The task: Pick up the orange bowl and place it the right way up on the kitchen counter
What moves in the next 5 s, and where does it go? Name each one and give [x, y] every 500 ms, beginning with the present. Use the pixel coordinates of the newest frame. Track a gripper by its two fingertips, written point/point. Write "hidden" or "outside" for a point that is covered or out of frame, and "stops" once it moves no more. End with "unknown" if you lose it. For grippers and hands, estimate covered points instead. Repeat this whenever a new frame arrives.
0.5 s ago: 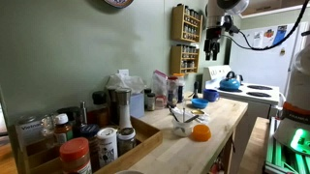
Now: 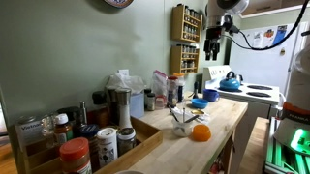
gripper: [214, 60]/[208, 61] [214, 60]/[208, 61] [214, 60]/[208, 61] [214, 62]/[207, 61] [221, 81]/[213, 78] [223, 90]/[214, 87] [215, 95]/[206, 89] [219, 113]/[215, 107] [220, 119]/[217, 113] [217, 128]/[210, 124] [210, 131]/[201, 124]

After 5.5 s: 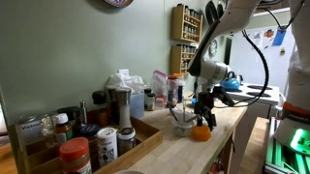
orange bowl: [201, 133] [200, 134] [200, 133] [207, 111] [210, 103] [211, 101] [211, 99] [216, 99] [225, 100] [228, 104] [219, 111]
gripper: [210, 134]/[201, 127] [208, 134]/[200, 127] [205, 133]/[202, 129] [210, 115]/[210, 115] [207, 102]/[207, 102] [207, 101]/[207, 101] [209, 103]/[209, 103] [213, 104]/[213, 104] [222, 103]/[222, 103] [226, 105]/[224, 107] [222, 103]/[213, 109]

